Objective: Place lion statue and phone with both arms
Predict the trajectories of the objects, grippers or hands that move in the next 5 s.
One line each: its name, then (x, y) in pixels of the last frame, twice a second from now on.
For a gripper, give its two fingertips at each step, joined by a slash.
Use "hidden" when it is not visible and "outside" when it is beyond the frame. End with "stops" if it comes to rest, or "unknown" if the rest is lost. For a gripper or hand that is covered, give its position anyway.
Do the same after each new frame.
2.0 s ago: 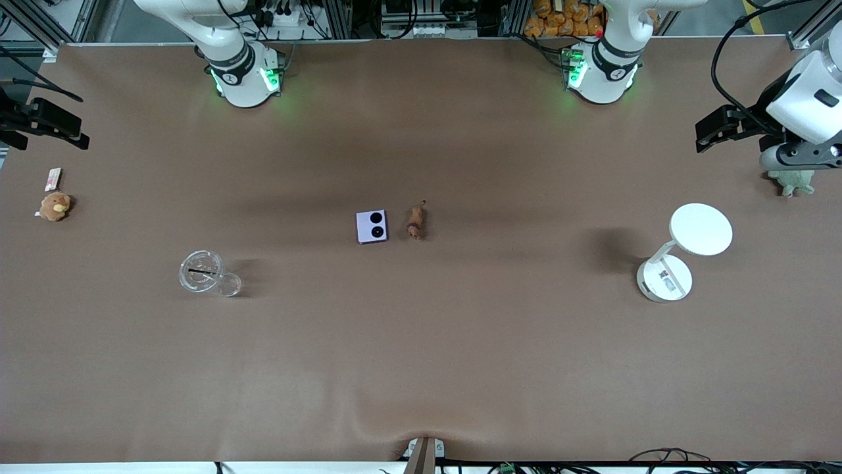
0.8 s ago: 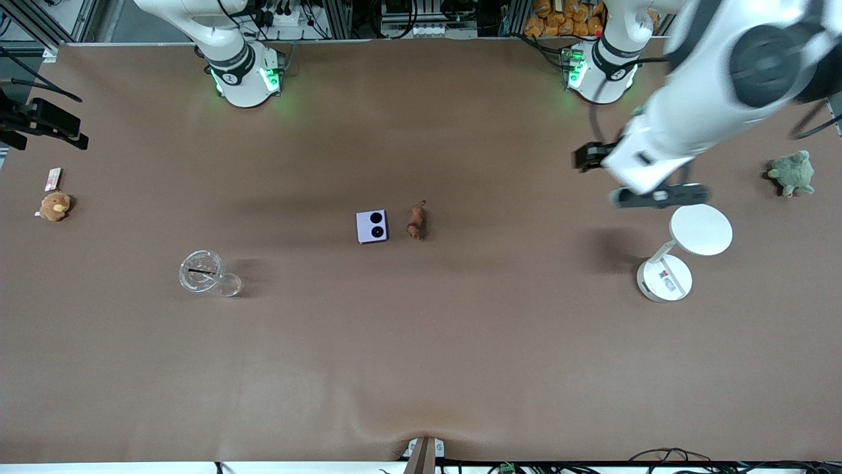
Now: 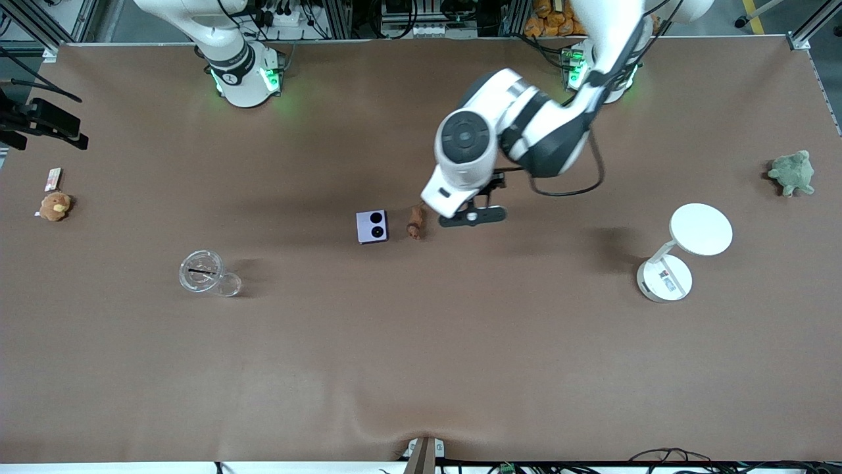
brown lion statue: (416, 222) (416, 222) (416, 222) hidden hidden hidden hidden (605, 273) hidden hidden hidden
robot's left gripper: (447, 193)/(487, 188) (419, 203)/(454, 198) (401, 212)/(436, 208) (401, 222)/(431, 218) (408, 225)/(421, 223) (439, 257)/(453, 252) (538, 282)/(552, 277) (593, 284)/(608, 282) (594, 282)/(608, 280) (590, 297)/(604, 295) (582, 298)/(597, 297)
robot's right gripper: (28, 145)/(86, 144) (28, 145)/(86, 144) (29, 145)/(86, 145) (52, 167)/(106, 167) (78, 182)/(128, 181) (121, 180)/(166, 178) (205, 206)/(247, 205) (295, 228)/(334, 222) (331, 232)/(366, 226) (349, 228)/(382, 223) (353, 228)/(385, 223)

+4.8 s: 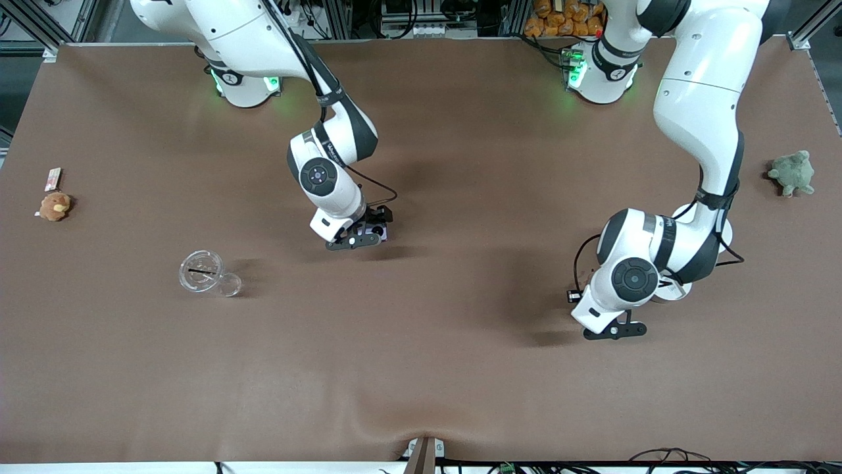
lavender flip phone: (371, 226) (371, 226) (371, 226) (364, 231) (327, 255) (298, 269) (286, 277) stops
robot's left gripper: (584, 300)/(598, 298) (574, 296)/(606, 293) (592, 306)/(633, 300) (640, 277)/(689, 269) (687, 208)/(745, 205) (709, 160)/(767, 159) (710, 154)/(768, 156) stops
robot's right gripper: (351, 229)/(384, 224) (357, 227)/(389, 222) (359, 226)/(390, 221) (360, 225)/(388, 222) (323, 245)/(352, 248) (282, 261)/(311, 265) (273, 270)/(302, 273) (268, 278)/(301, 281) (257, 287)/(293, 290) (190, 302)/(234, 307) (112, 262)/(163, 268)

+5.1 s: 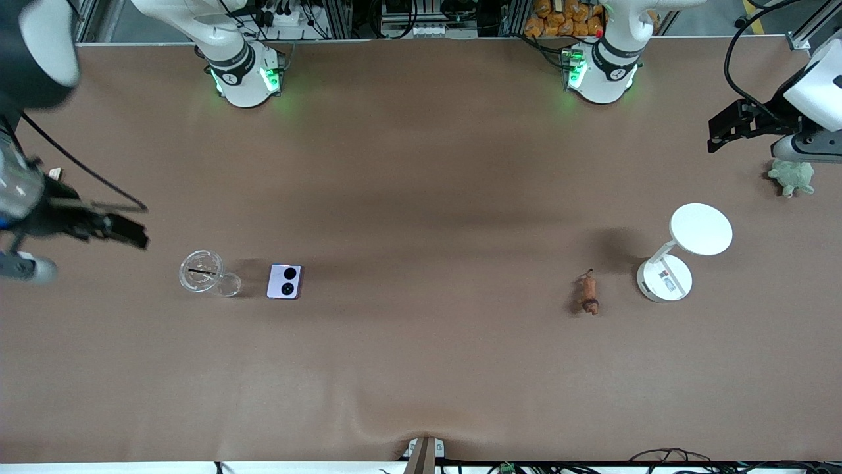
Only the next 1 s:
robot's right gripper: (94, 238)/(146, 245) (36, 170)/(92, 181) (55, 146)/(108, 157)

